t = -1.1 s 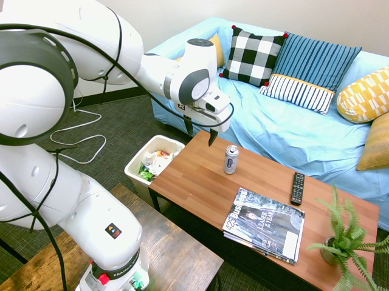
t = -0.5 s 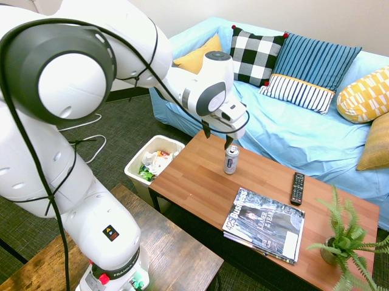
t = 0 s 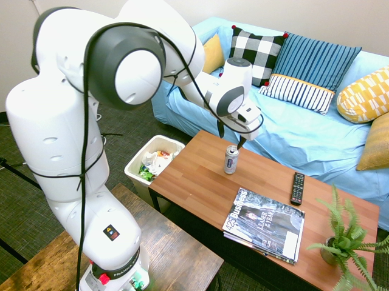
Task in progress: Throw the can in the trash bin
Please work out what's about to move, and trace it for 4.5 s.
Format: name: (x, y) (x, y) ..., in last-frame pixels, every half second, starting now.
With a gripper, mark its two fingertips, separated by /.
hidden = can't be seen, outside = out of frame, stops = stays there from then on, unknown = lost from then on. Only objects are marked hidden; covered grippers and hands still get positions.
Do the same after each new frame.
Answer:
silver drink can: (231, 160) (231, 160) (231, 160) (231, 160) (232, 157) (228, 146) (202, 112) (168, 106) (152, 113) (147, 121)
gripper: (239, 148)/(224, 137) (240, 153)/(226, 143) (240, 159)/(227, 150) (239, 160)/(226, 150) (237, 160)/(226, 151) (234, 145)/(226, 140) (203, 111)/(196, 107) (173, 105)/(166, 103) (151, 113)/(144, 111) (148, 120)/(141, 119)

